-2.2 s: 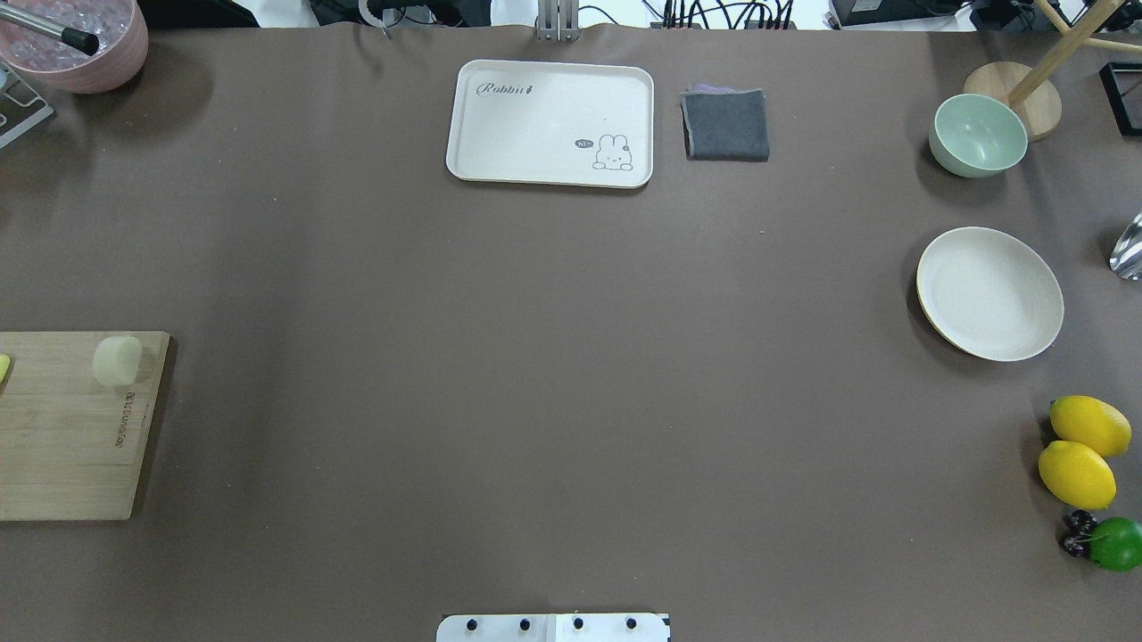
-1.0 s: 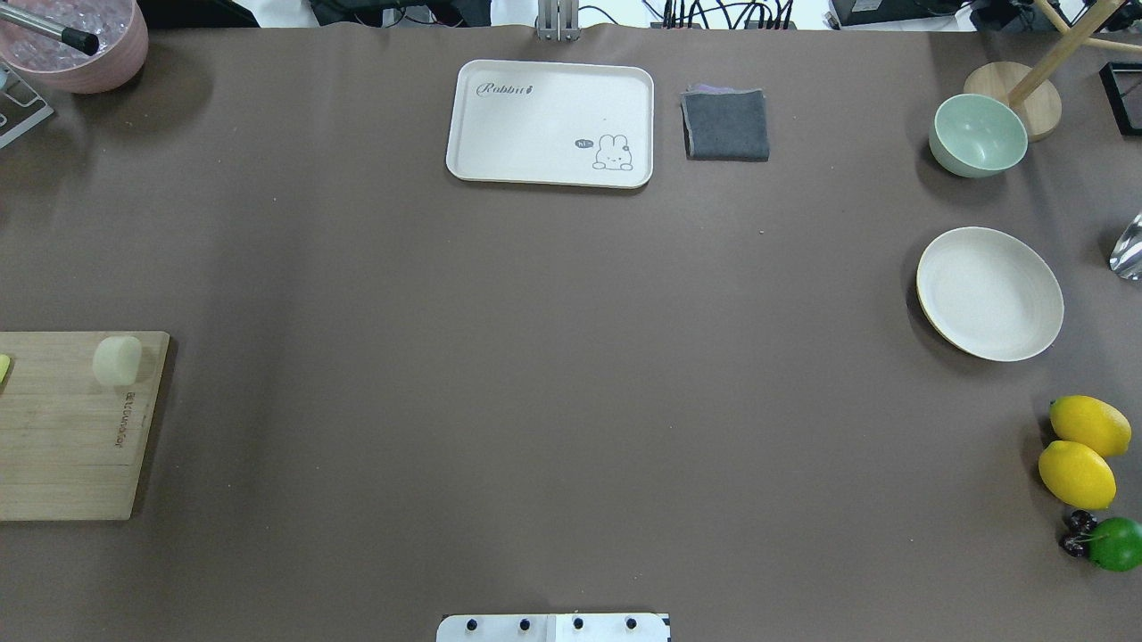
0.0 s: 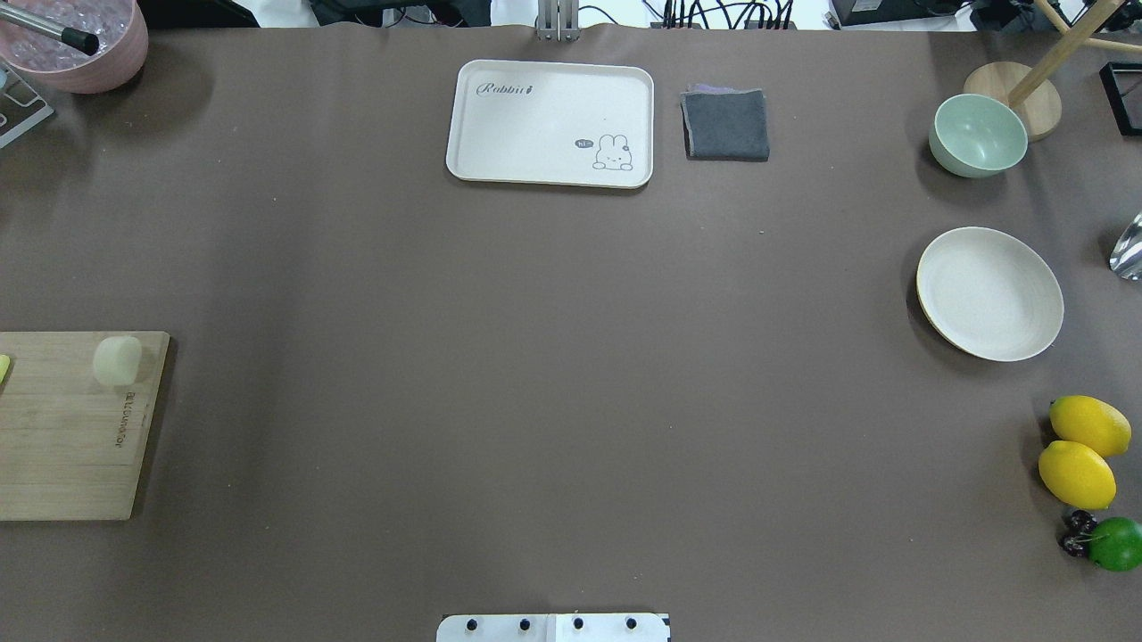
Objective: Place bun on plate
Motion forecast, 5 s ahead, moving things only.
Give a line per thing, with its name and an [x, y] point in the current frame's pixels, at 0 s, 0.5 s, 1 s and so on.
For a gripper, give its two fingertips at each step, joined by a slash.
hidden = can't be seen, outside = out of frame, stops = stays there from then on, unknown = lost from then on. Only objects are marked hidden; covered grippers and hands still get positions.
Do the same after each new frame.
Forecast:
round cream plate: [990, 294] [990, 294] [990, 294] [990, 294] [990, 294] [990, 294] [990, 294] [990, 294] [983, 290] [964, 278] [941, 261]
robot's right gripper: outside outside outside outside outside outside [1108, 253]/outside [1032, 281]/[1092, 281] [1033, 293]/[1090, 292] [1043, 289]/[1055, 289] [1015, 262]/[1018, 262]

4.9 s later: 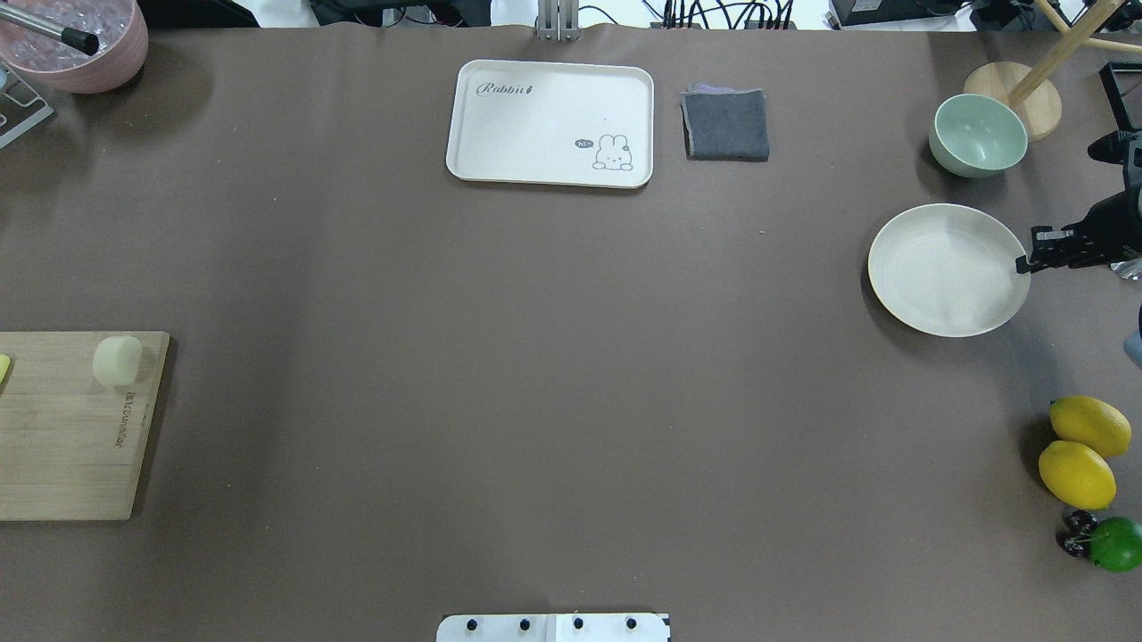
round cream plate: [949, 269] [890, 240] [745, 255] [649, 291] [566, 326] [544, 351] stops
robot's left gripper: outside outside outside outside [54, 273]/[118, 267] [96, 295]/[160, 289] [103, 303]/[166, 299] [95, 320]/[159, 318] [62, 349]/[128, 353] [70, 359]/[130, 366] [96, 362]/[124, 365]
robot's right gripper: [1020, 266]/[1023, 267] [962, 235]/[965, 235] [810, 262]/[813, 263] [702, 300]/[705, 301] [638, 338]/[641, 339] [613, 365]/[616, 366] [613, 373]/[616, 374] [599, 352]/[636, 365] [592, 321]/[655, 346] [596, 305]/[659, 332] [624, 274]/[687, 305]

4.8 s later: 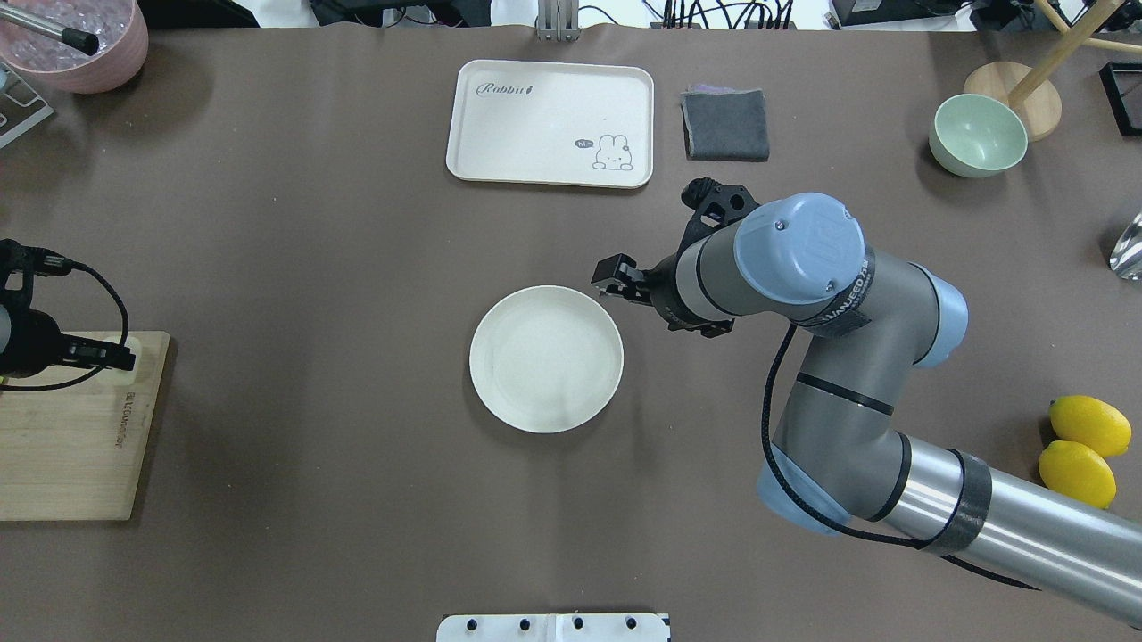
pale steamed bun: [120, 360] [120, 360] [129, 353] [166, 314] [266, 259] [400, 283] [485, 335] hidden hidden hidden [544, 369]
robot's left gripper: [88, 361]/[127, 366] [99, 361]/[124, 364] [107, 358]/[132, 361] [143, 320]/[163, 322] [241, 251]/[263, 251] [387, 280]/[410, 278] [474, 345]/[496, 343] [517, 364]/[539, 362] [528, 366]/[550, 365] [528, 373]/[559, 371] [520, 372]/[571, 369]
robot's right gripper: [604, 293]/[667, 322] [681, 248]/[746, 275] [871, 225]/[945, 228] [1086, 227]/outside outside outside outside stops

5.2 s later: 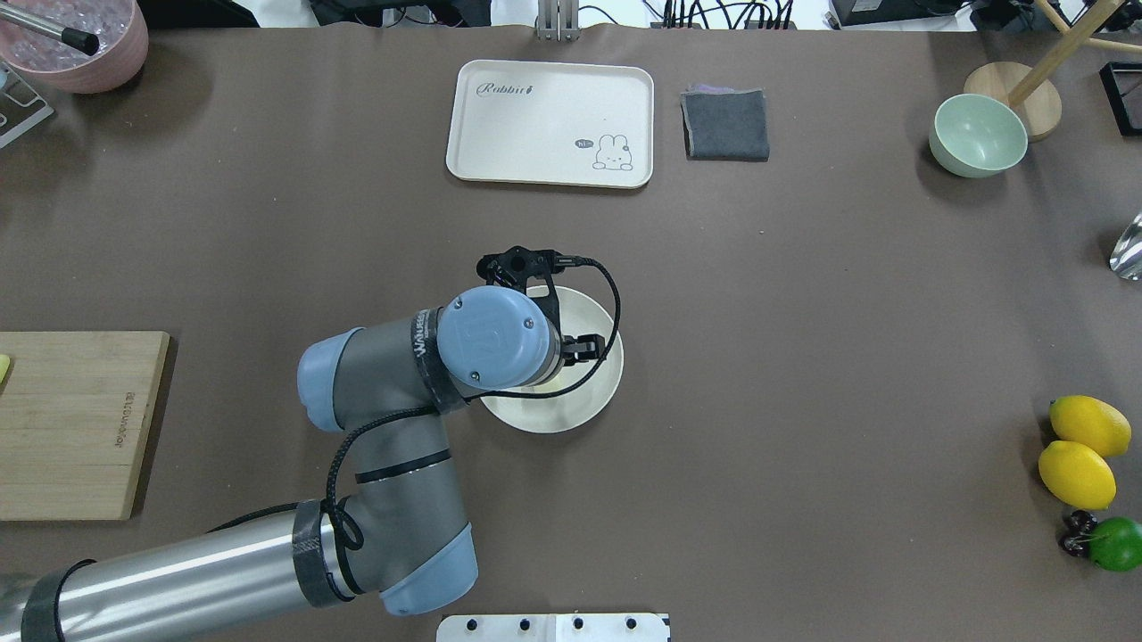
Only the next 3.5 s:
robot's left gripper: [510, 362]/[578, 358] [424, 268]/[496, 272] [239, 176]/[314, 187] outside/[71, 152] outside outside outside outside

